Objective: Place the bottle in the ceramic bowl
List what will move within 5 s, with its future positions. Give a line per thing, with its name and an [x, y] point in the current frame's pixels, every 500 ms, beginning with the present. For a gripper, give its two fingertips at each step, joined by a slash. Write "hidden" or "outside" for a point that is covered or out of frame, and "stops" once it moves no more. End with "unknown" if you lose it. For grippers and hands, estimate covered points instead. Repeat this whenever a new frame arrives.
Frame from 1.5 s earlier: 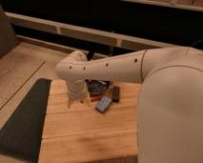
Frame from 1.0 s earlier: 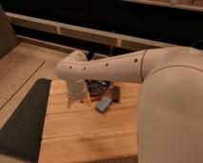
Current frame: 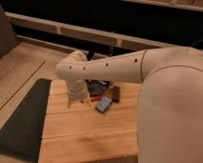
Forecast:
robot's right gripper: [70, 107]/[90, 105] [70, 107]/[90, 105] [68, 98]/[88, 95] [66, 70]/[87, 63] [66, 67]/[87, 60] [69, 61]/[87, 56] [63, 62]/[81, 60] [59, 64]/[76, 62] [59, 65]/[76, 64] [57, 79]/[73, 80] [59, 84]/[74, 85]

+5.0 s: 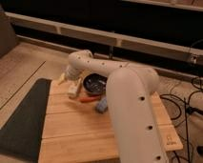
small white bottle: [75, 87] [74, 87] [74, 86] [74, 86] [74, 85] [74, 85] [74, 81] [74, 74] [74, 66] [76, 62] [88, 64]
robot's right gripper: [59, 84]/[74, 85] [60, 88]/[75, 87] [62, 91]/[77, 88] [63, 93]/[78, 91] [66, 93]/[78, 92] [71, 93]/[73, 92] [72, 90]/[73, 90] [72, 81]/[73, 81] [72, 71]/[74, 70] [75, 66]/[76, 66] [87, 70]/[89, 70]

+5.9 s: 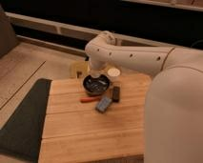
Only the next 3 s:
small white bottle: [96, 69] [96, 72] [98, 75] [98, 78] stops
robot's right gripper: [95, 73]/[96, 73] [95, 77]/[96, 76] [97, 79]/[99, 79] [93, 82]/[101, 81] [93, 82]/[100, 81] [89, 83]/[105, 80] [87, 83]/[106, 80]

